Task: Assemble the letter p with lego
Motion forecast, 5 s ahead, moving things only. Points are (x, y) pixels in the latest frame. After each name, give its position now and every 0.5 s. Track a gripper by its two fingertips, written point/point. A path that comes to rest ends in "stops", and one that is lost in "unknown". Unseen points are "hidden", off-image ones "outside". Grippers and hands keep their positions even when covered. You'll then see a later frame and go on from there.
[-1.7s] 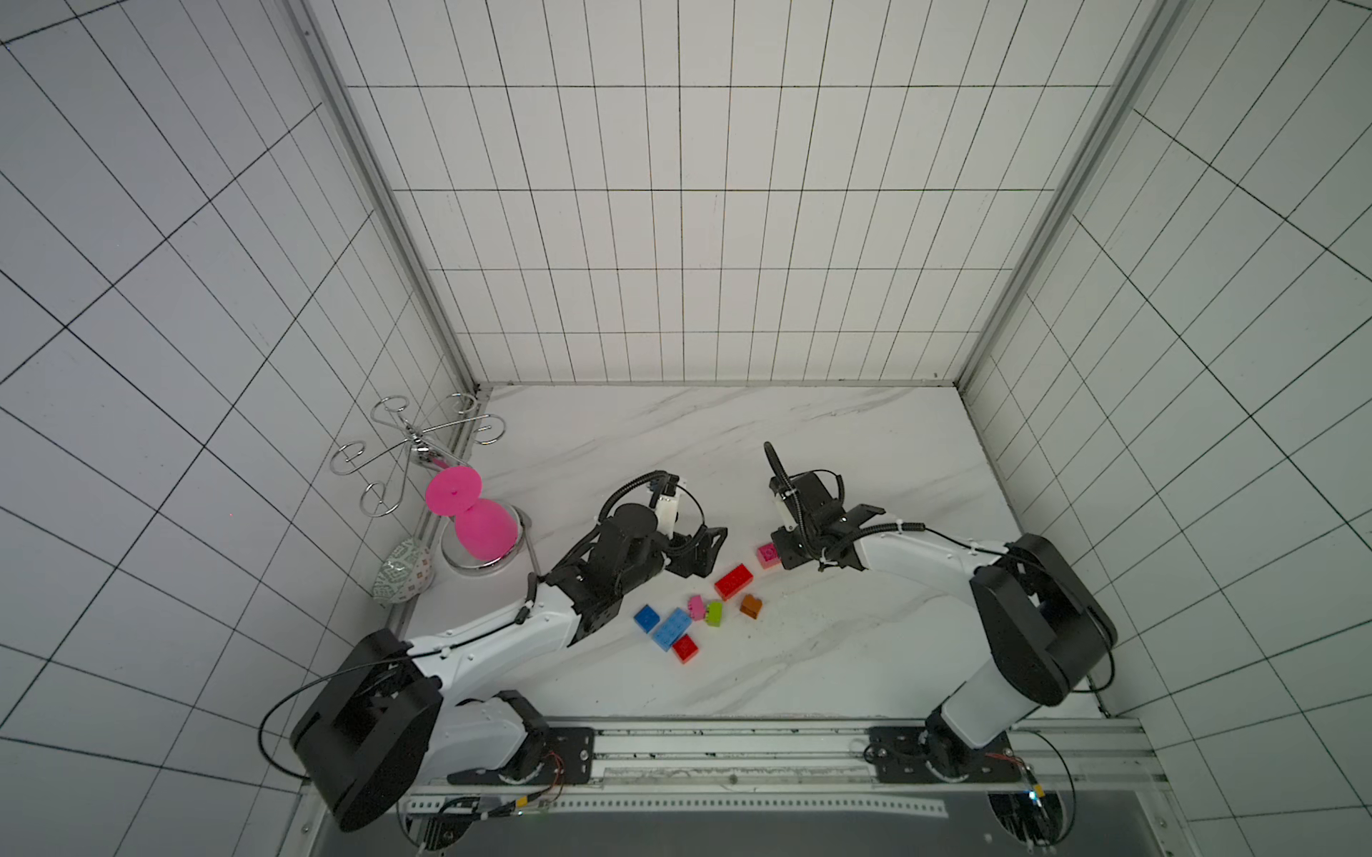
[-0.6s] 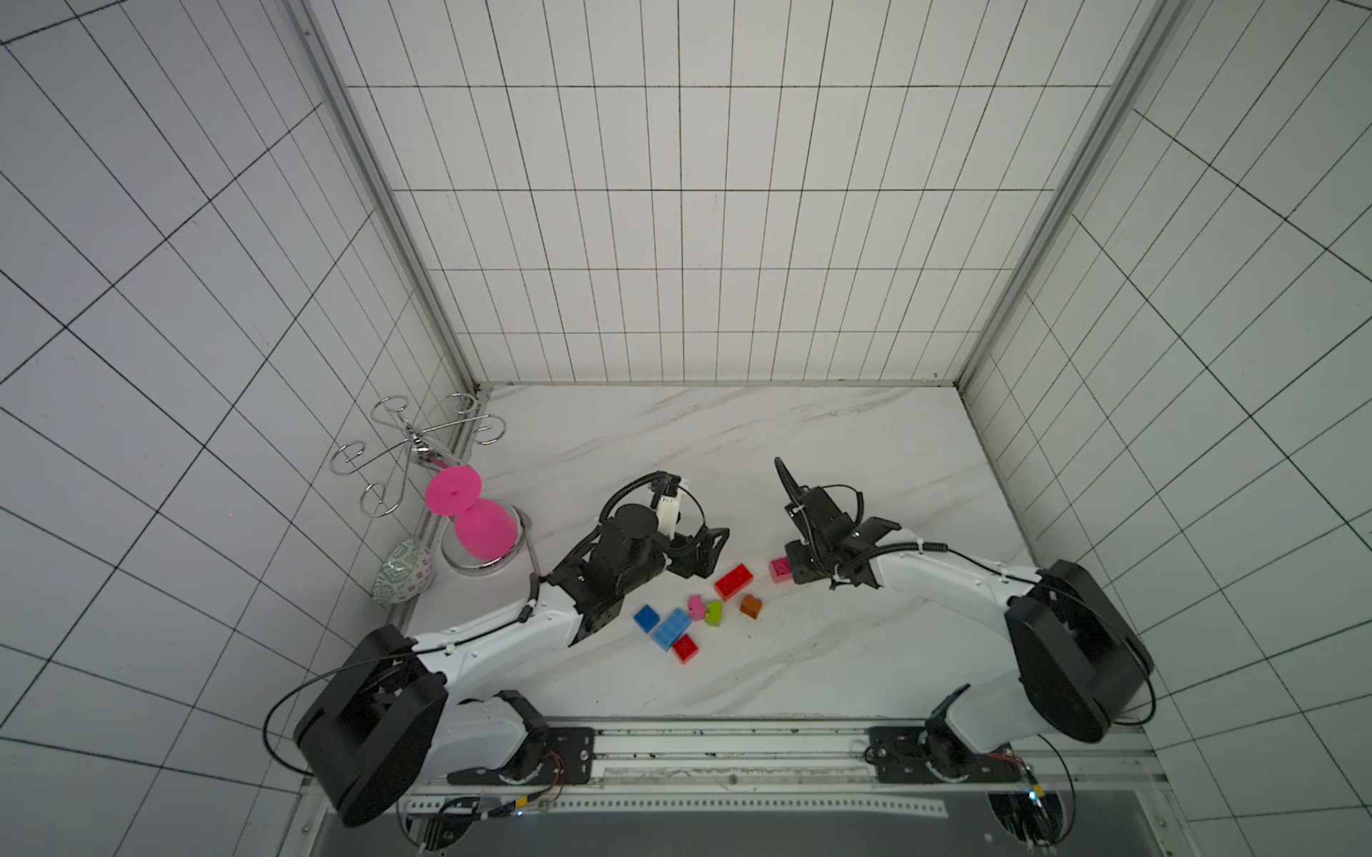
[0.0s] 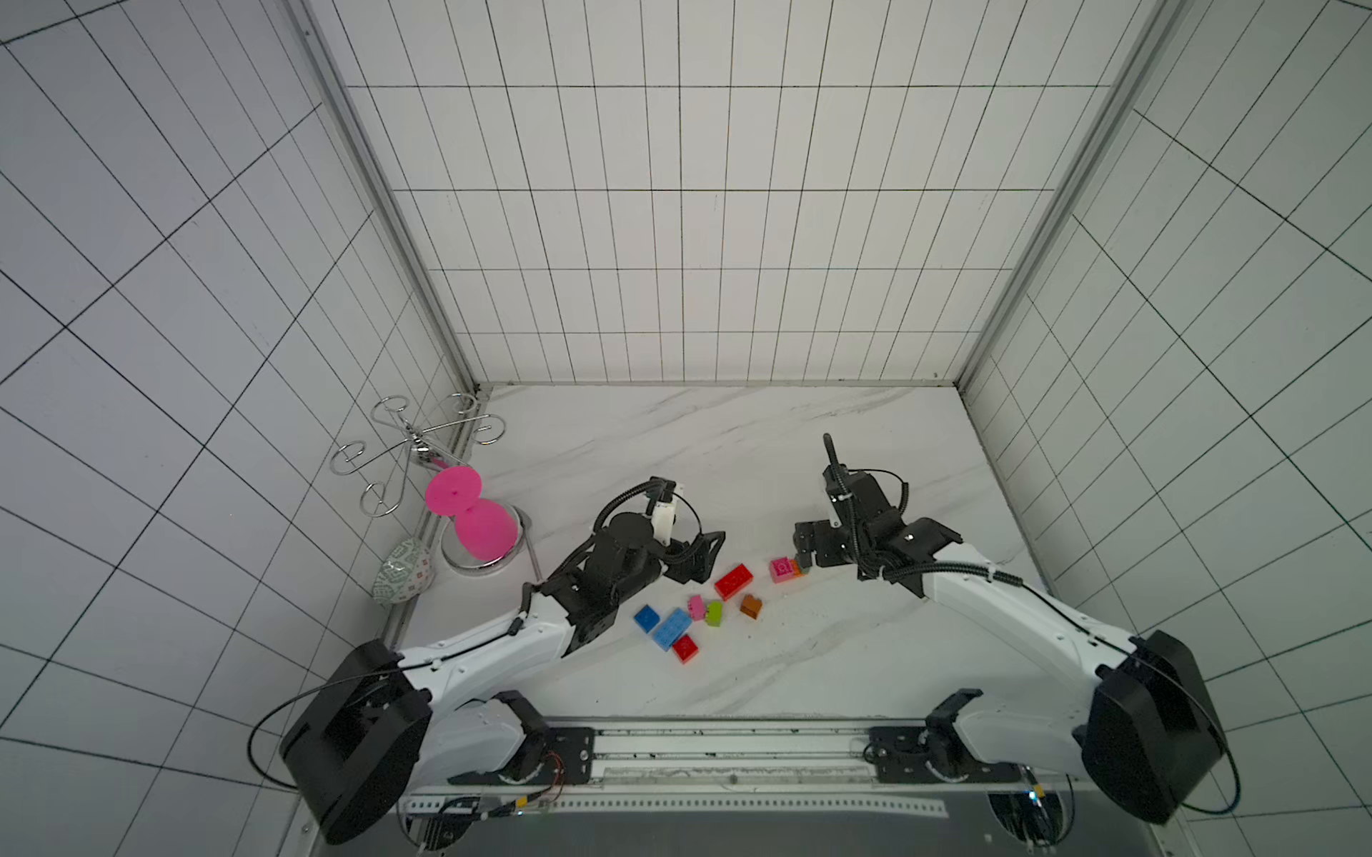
left gripper: (725, 533)/(703, 533) (699, 520)/(679, 523) (668, 530)/(651, 528) (646, 539)/(629, 526) stops
right gripper: (802, 566)/(798, 542) (792, 567)/(782, 547) (768, 586)/(755, 567) (741, 609)/(722, 588) (747, 610)/(730, 589) (750, 597)/(739, 577) (764, 582)/(755, 563) (786, 568)/(776, 551) (786, 567)/(775, 550) (788, 566)/(778, 549) (793, 558)/(783, 543)

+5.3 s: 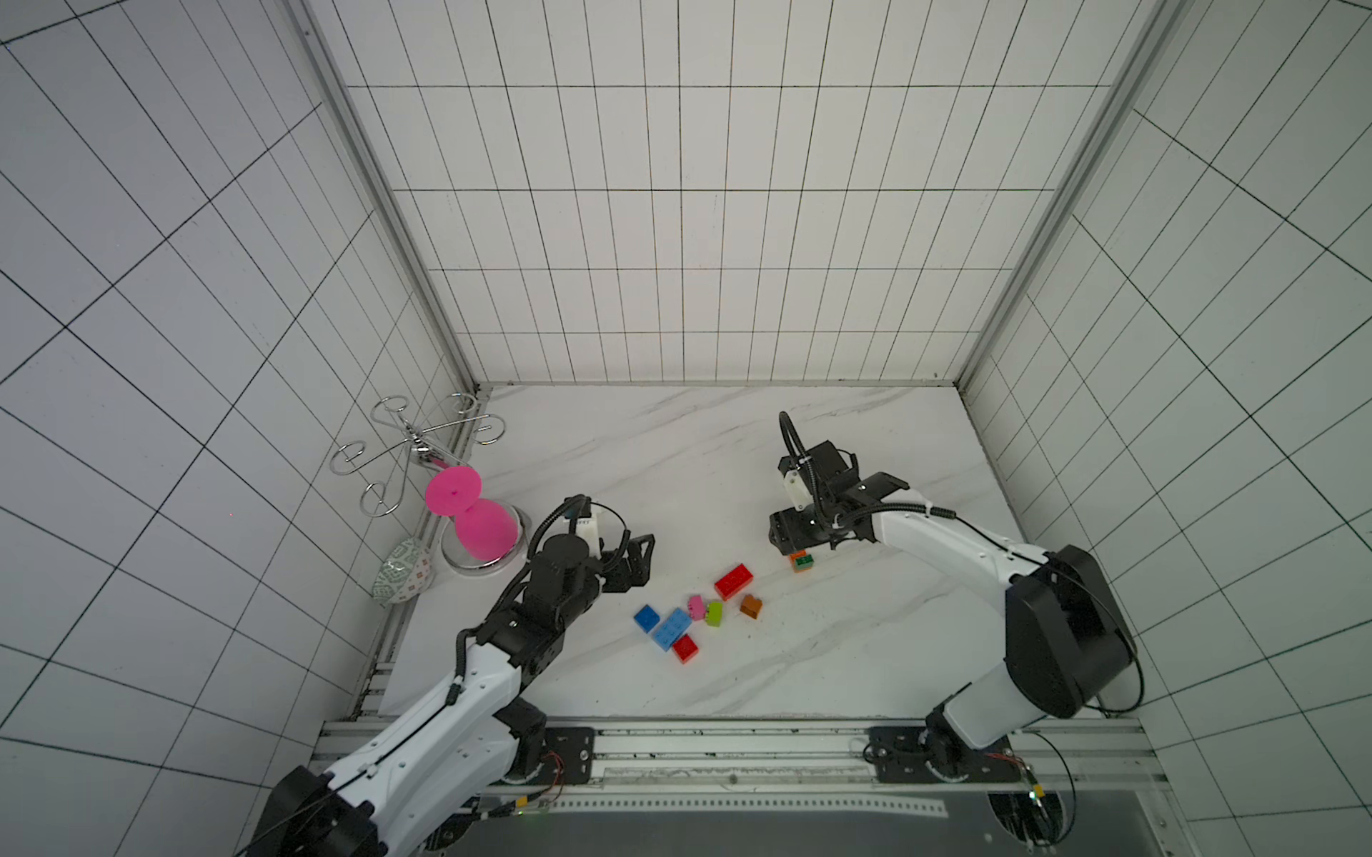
long red lego brick: (733, 581) hidden hidden (748, 572) (750, 572) (765, 565) (786, 565) (830, 552) (808, 546) stops
left gripper: (656, 538)/(628, 531) (653, 538)/(627, 533) (652, 538)/(626, 533) (652, 538)/(626, 533) (657, 541)/(631, 535) (680, 557)/(651, 551) (712, 572)/(685, 566) (776, 547)/(755, 543) (741, 533)/(724, 527) (738, 532)/(717, 523) (734, 530)/(710, 520)
right gripper: (782, 553)/(772, 538) (752, 593)/(733, 574) (733, 602)/(710, 581) (741, 580)/(719, 561) (748, 572)/(726, 555) (765, 568)/(747, 551) (792, 571)/(775, 551) (835, 554)/(819, 538) (815, 544)/(795, 536) stops

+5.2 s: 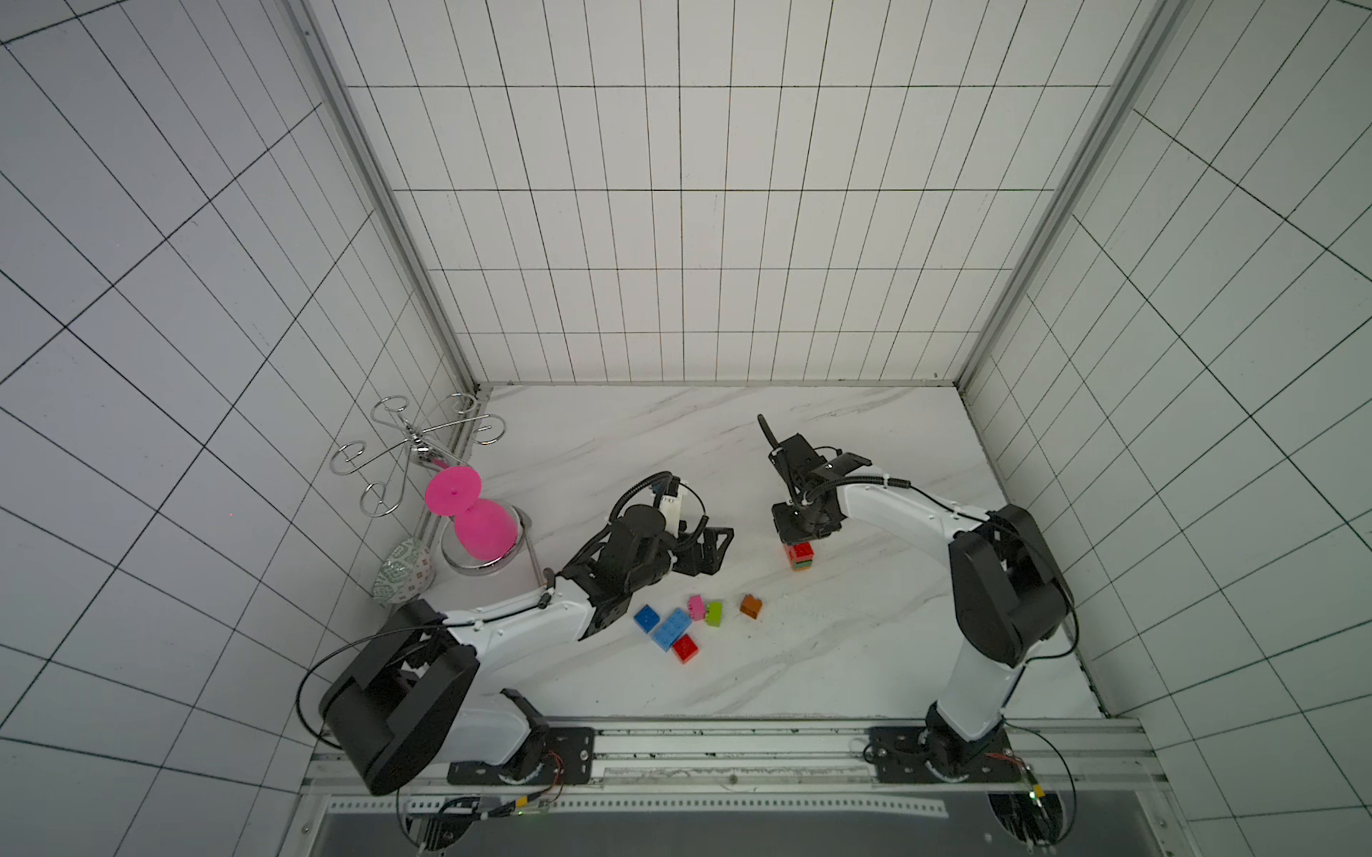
left gripper: (733, 529)/(707, 518) (734, 529)/(707, 518) (735, 529)/(707, 518) (735, 529)/(706, 517) (734, 528)/(704, 516) (729, 523)/(698, 516) (727, 523)/(697, 516) (713, 519)/(682, 513) (680, 509)/(645, 506) (663, 502)/(622, 497) (661, 502)/(617, 496)
right gripper: (808, 542)/(785, 542) (808, 544)/(785, 543) (808, 546)/(785, 545) (807, 547)/(782, 549) (807, 550)/(780, 552) (809, 560)/(782, 562) (813, 569)/(787, 572) (801, 584)/(775, 583) (762, 618)/(736, 604) (735, 642)/(707, 622) (722, 652)/(696, 632)

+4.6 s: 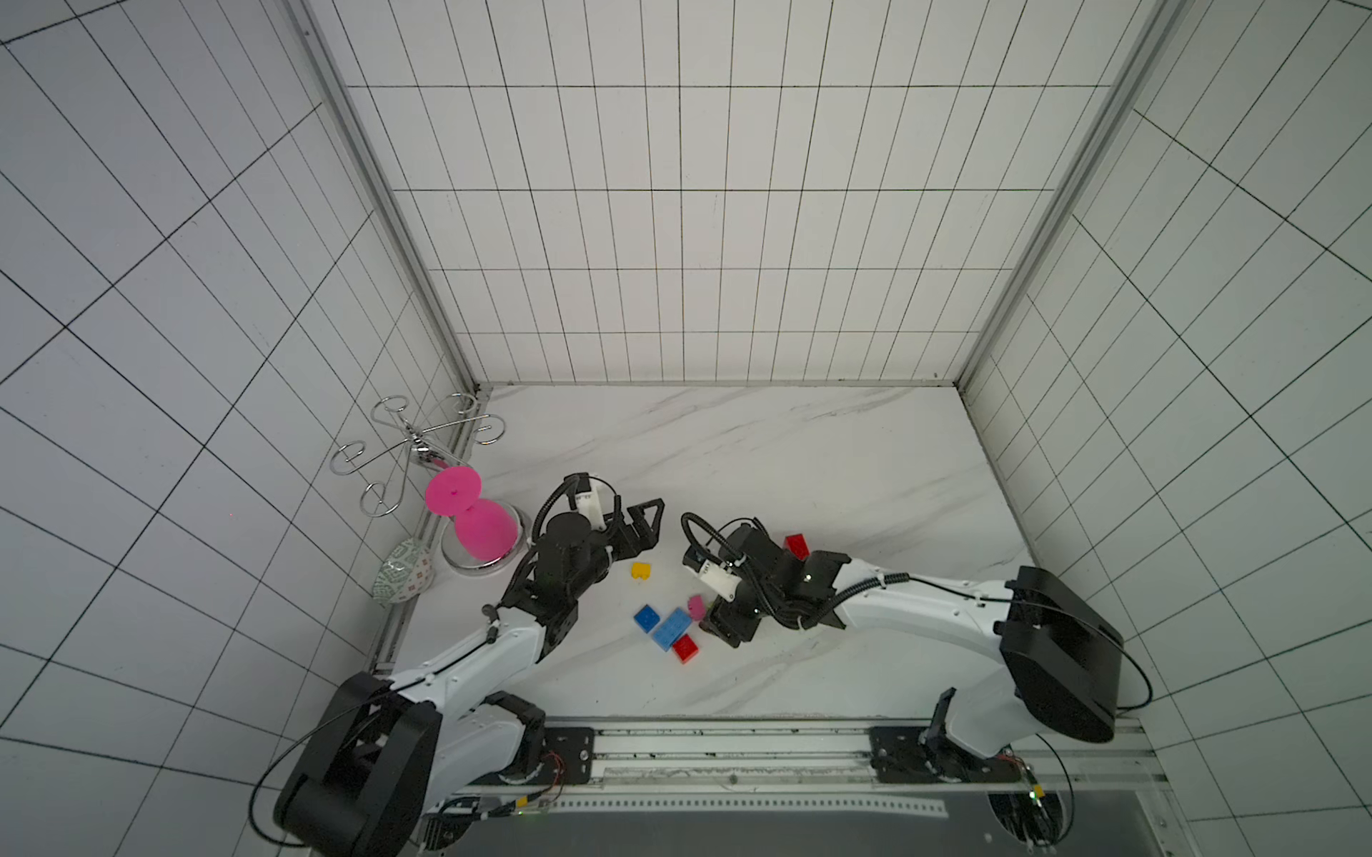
small red lego brick: (686, 647) hidden hidden hidden hidden hidden (802, 563) stops
left gripper: (662, 501)/(620, 495) (661, 502)/(617, 496) (659, 503)/(613, 496) (668, 507)/(621, 500) (716, 525)/(674, 514) (750, 542)/(719, 523) stops
right gripper: (731, 645)/(703, 626) (720, 653)/(694, 634) (708, 662)/(685, 642) (709, 654)/(689, 635) (762, 591)/(748, 572) (810, 563)/(796, 557) stops

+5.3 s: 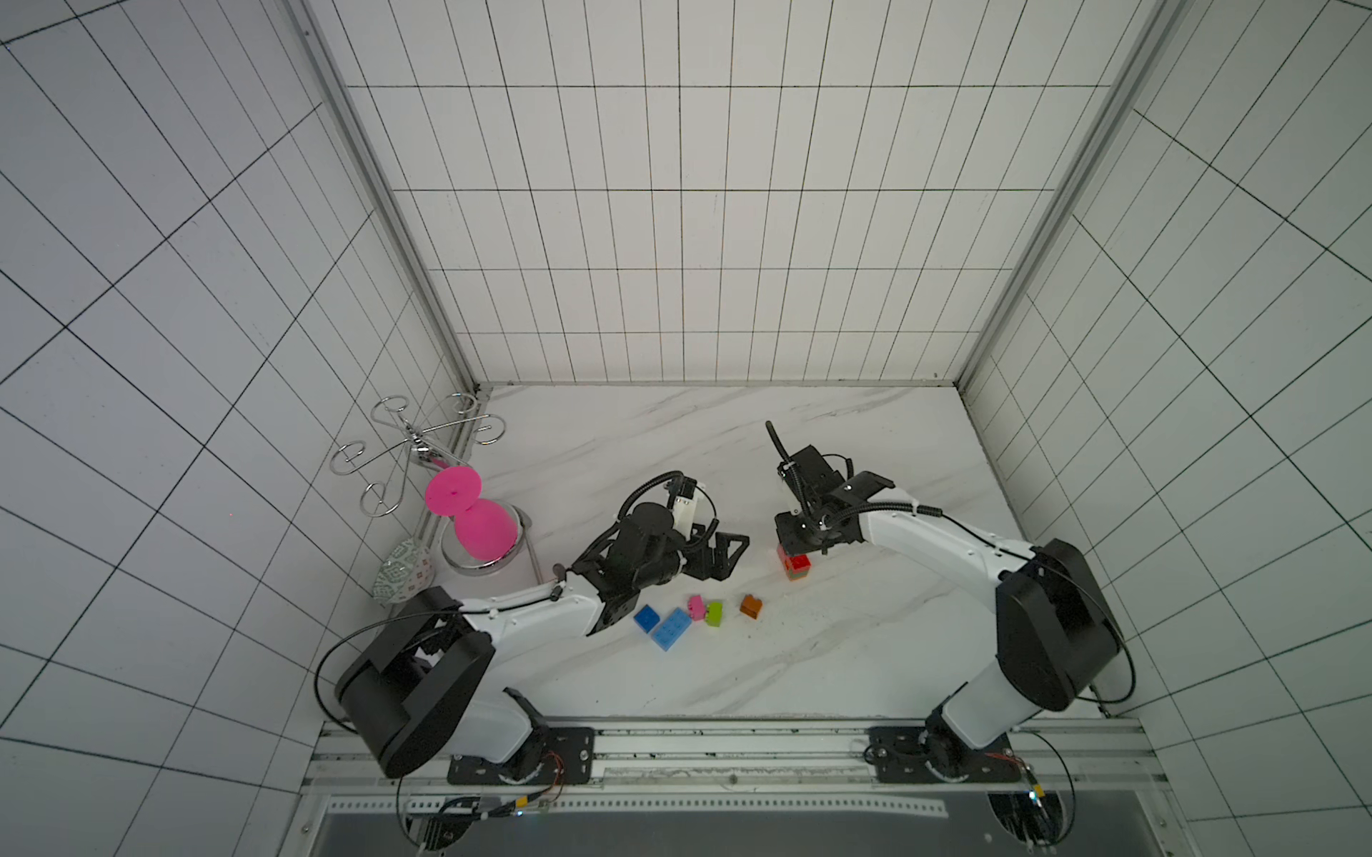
left gripper: (750, 538)/(718, 521) (750, 538)/(718, 521) (750, 538)/(718, 521) (749, 536)/(717, 519) (745, 533)/(713, 518) (741, 530)/(708, 518) (692, 510)/(656, 501) (676, 504)/(636, 495) stops
right gripper: (806, 553)/(787, 553) (804, 551)/(785, 551) (802, 551)/(782, 551) (799, 549)/(778, 549) (801, 555)/(779, 556) (807, 566)/(784, 568) (777, 611)/(755, 594) (761, 628)/(740, 607) (751, 624)/(731, 605) (742, 621)/(724, 603) (735, 625)/(719, 607)

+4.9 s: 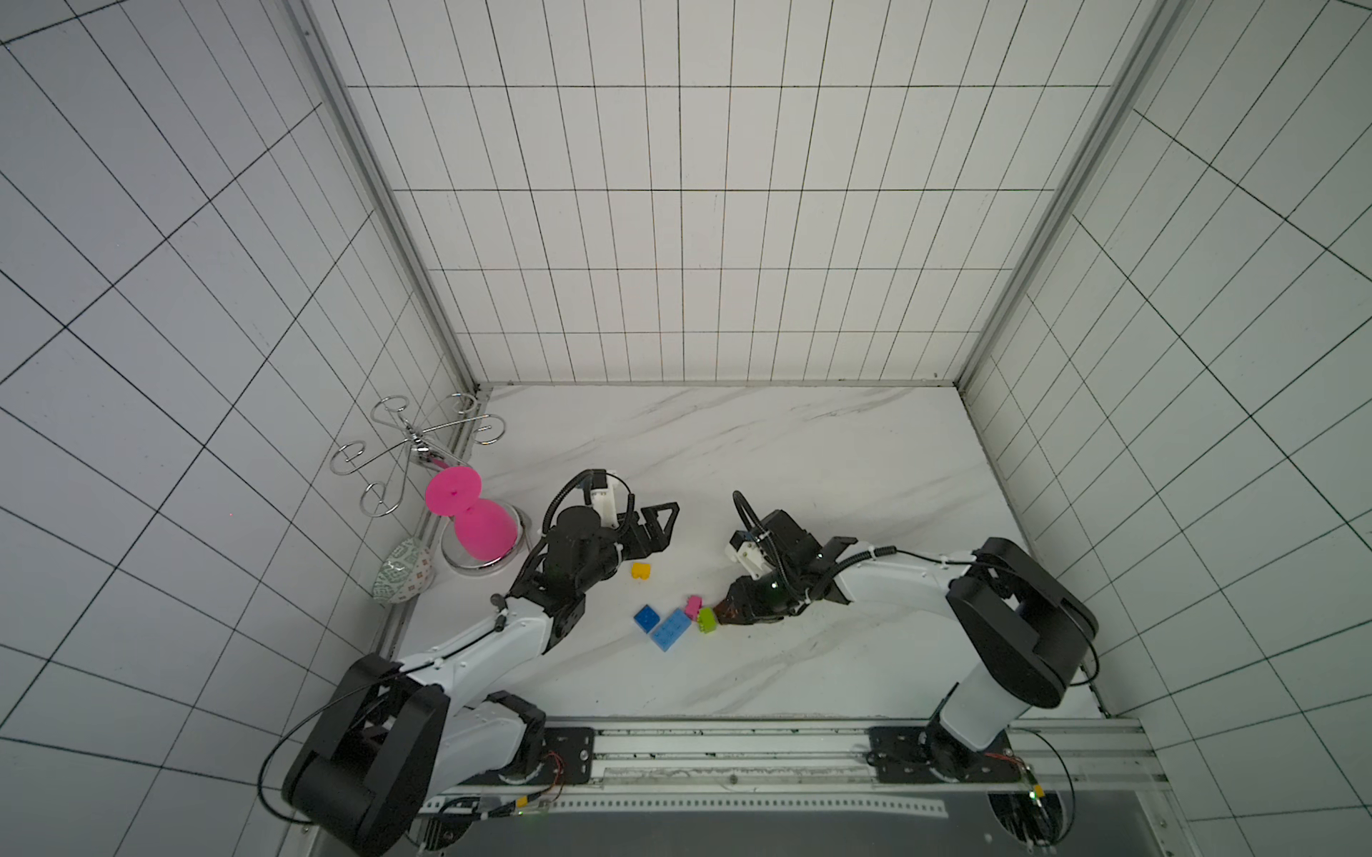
brown lego brick: (725, 613) hidden hidden hidden hidden hidden hidden hidden (785, 544) stops
left gripper: (677, 503)/(635, 495) (680, 503)/(635, 495) (682, 503)/(635, 495) (682, 503)/(635, 495) (704, 515)/(659, 504) (747, 538)/(708, 523) (759, 546)/(724, 527) stops
right gripper: (733, 623)/(718, 606) (740, 631)/(722, 611) (745, 635)/(724, 614) (740, 629)/(720, 609) (761, 601)/(742, 582) (796, 561)/(780, 545) (795, 554)/(779, 542) stops

